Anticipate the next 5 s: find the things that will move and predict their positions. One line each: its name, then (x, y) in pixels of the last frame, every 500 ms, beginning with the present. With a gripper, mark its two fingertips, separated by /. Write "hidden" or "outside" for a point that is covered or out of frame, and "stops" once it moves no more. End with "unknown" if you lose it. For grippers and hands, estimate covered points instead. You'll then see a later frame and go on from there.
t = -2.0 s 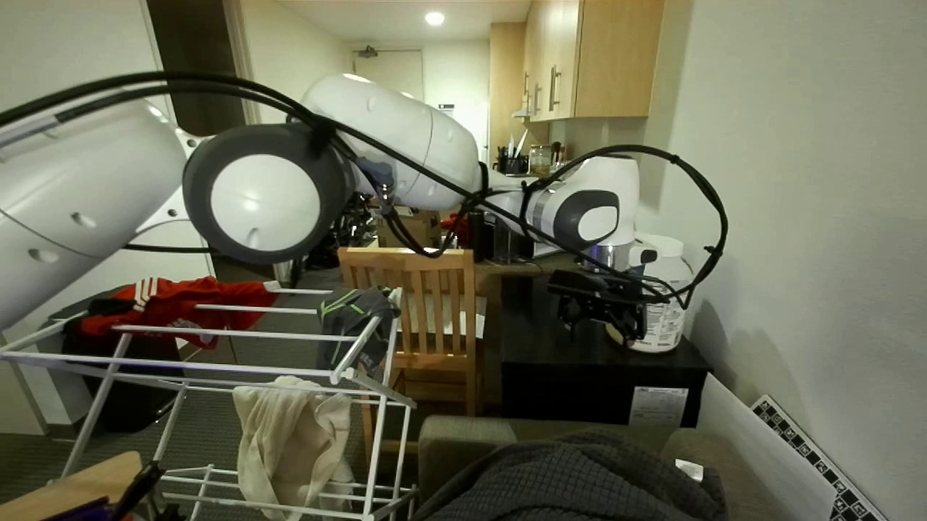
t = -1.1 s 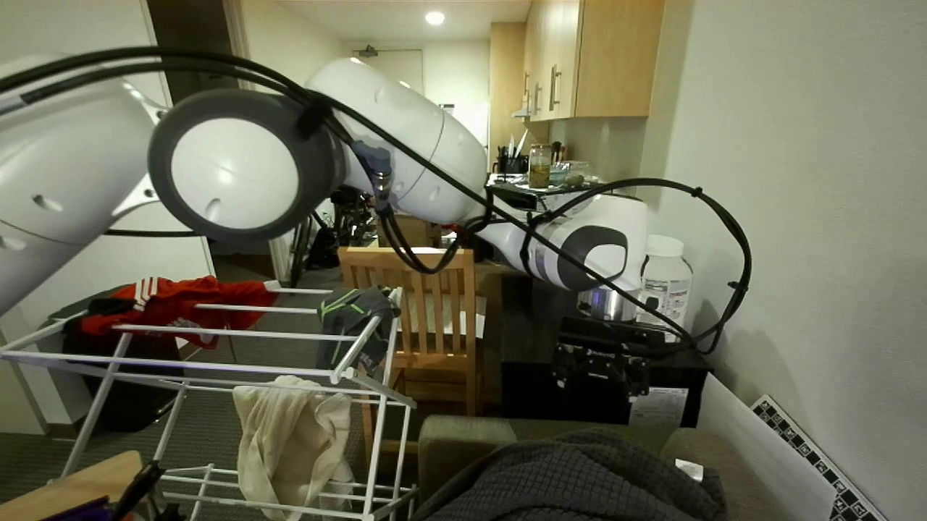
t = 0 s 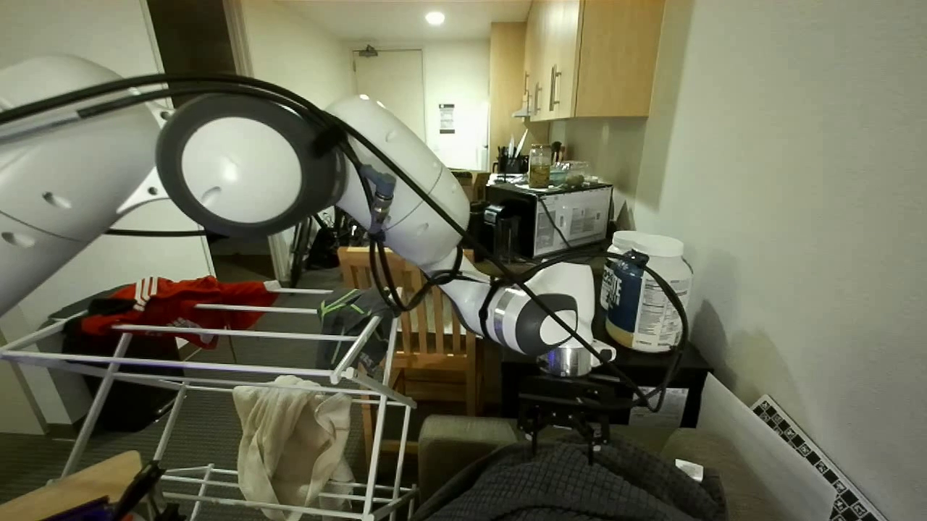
dark gray towel: (568, 489) (568, 489) (568, 489) (568, 489) (568, 489) (568, 489) (568, 489) (566, 487) (558, 483) (539, 479) (540, 482)
gripper: (587, 462)/(537, 453) (591, 457)/(541, 446) (591, 454)/(542, 444) (589, 465)/(541, 451) (561, 516)/(522, 490) outside/(520, 491) outside/(523, 496) outside/(526, 511) outside/(501, 518) outside (511, 501)/(506, 494)

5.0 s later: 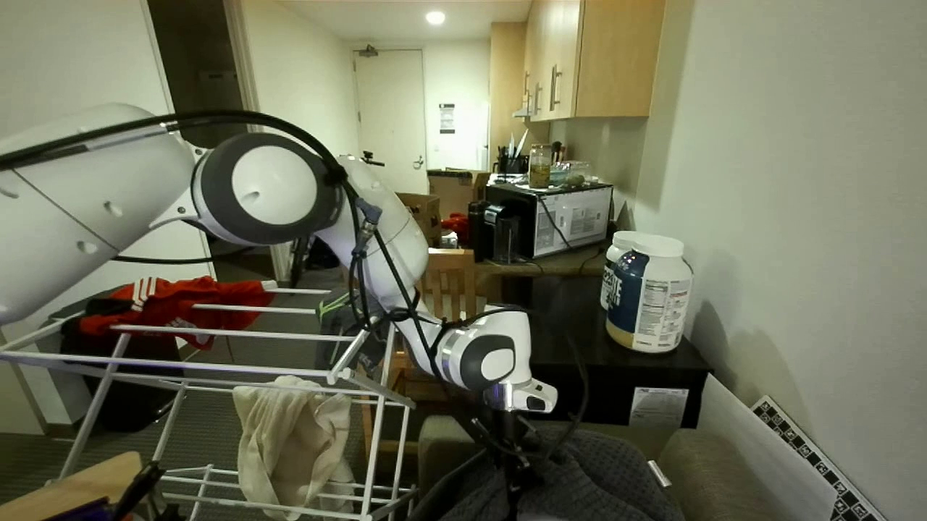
dark gray towel: (540, 482) (536, 477) (528, 467) (518, 458) (502, 448) (482, 441) (461, 429) (449, 421) (445, 415) (441, 410) (432, 397)
gripper: (511, 501)/(506, 494) (521, 471)/(514, 466) (520, 455)/(511, 450) (520, 439)/(511, 434) (494, 420)/(484, 417) (467, 407)/(457, 404) (449, 383)/(439, 381) (444, 361)/(433, 360) (445, 350)/(435, 348) stops

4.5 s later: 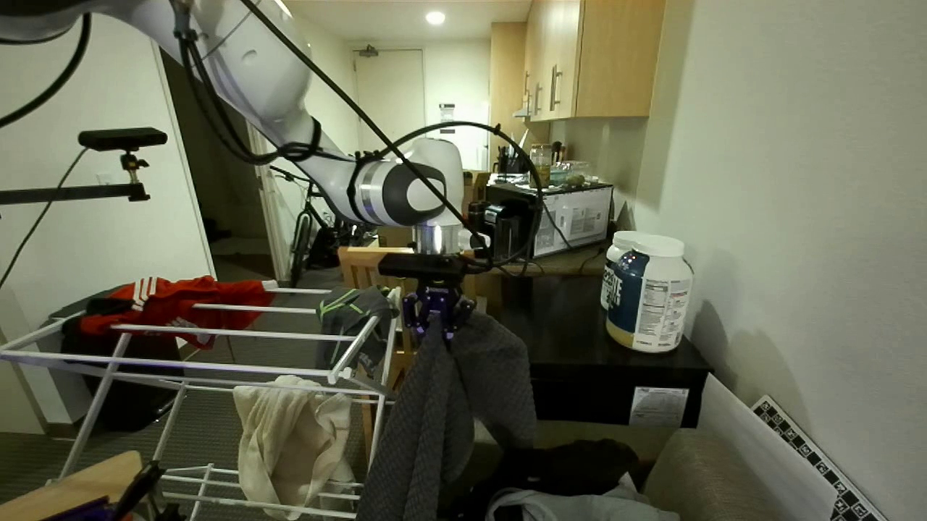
dark gray towel: (440, 410) (431, 397) (422, 384) (400, 358) (387, 350) (370, 346) (348, 343) (333, 343) (321, 343) (307, 339) (308, 352)
gripper: (445, 350)/(435, 348) (443, 351)/(433, 349) (425, 297)/(415, 295) (393, 247)/(384, 245) (362, 226)/(352, 225) (321, 221)/(310, 220) (268, 214)/(255, 212) (239, 214)/(227, 213) (214, 213)/(201, 213) (174, 212)/(161, 210) (167, 249)/(154, 247)

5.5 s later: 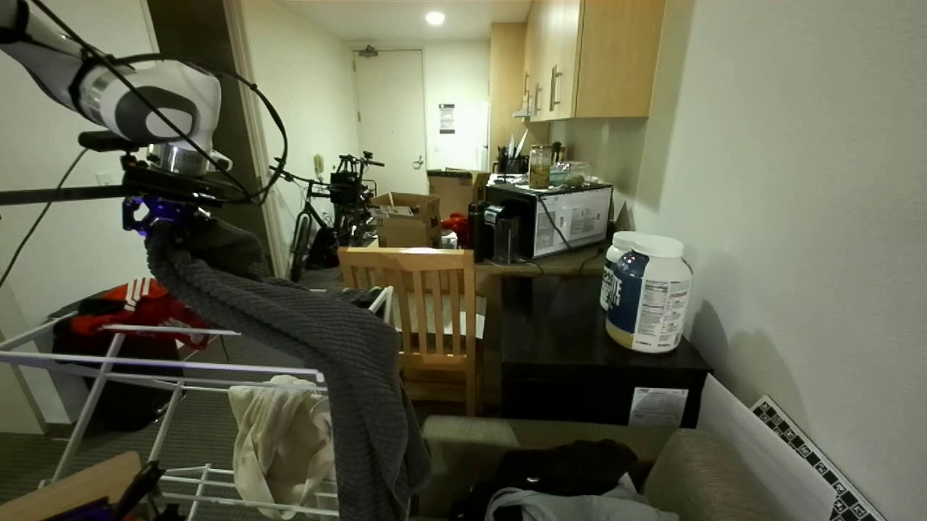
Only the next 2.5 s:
gripper: (170, 251)/(157, 249) (170, 251)/(157, 249) (185, 253)/(155, 248) (191, 249)/(138, 235) (147, 209)/(93, 190) (151, 206)/(97, 188)

